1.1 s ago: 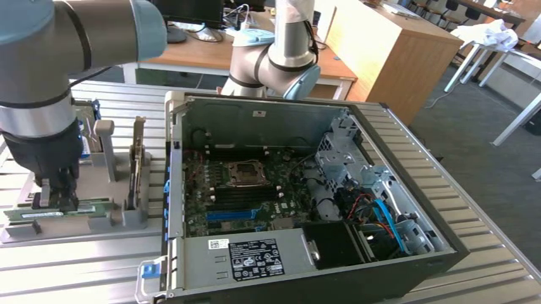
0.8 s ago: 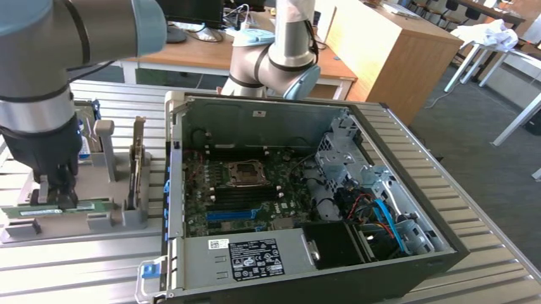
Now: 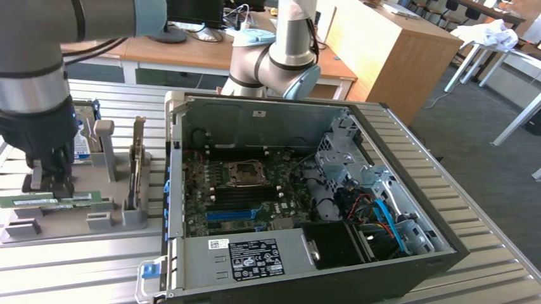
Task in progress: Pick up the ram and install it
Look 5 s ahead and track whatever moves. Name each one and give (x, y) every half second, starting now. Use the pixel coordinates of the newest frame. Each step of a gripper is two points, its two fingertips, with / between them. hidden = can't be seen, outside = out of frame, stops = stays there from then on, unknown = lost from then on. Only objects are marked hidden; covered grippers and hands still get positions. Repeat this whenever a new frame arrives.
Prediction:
green RAM stick: (49, 199) (47, 193) (44, 187) (42, 182) (39, 176) (37, 170) (34, 163) (32, 157) (30, 152) (27, 146) (25, 142)
gripper: (65, 193)/(64, 194) (63, 187)/(62, 188) (60, 182)/(60, 183) (58, 176)/(58, 177) (56, 170)/(56, 171) (53, 165)/(53, 166) (51, 159)/(51, 160) (48, 152)/(48, 153) (45, 145)/(45, 145) (42, 138)/(42, 139) (40, 133)/(39, 133)

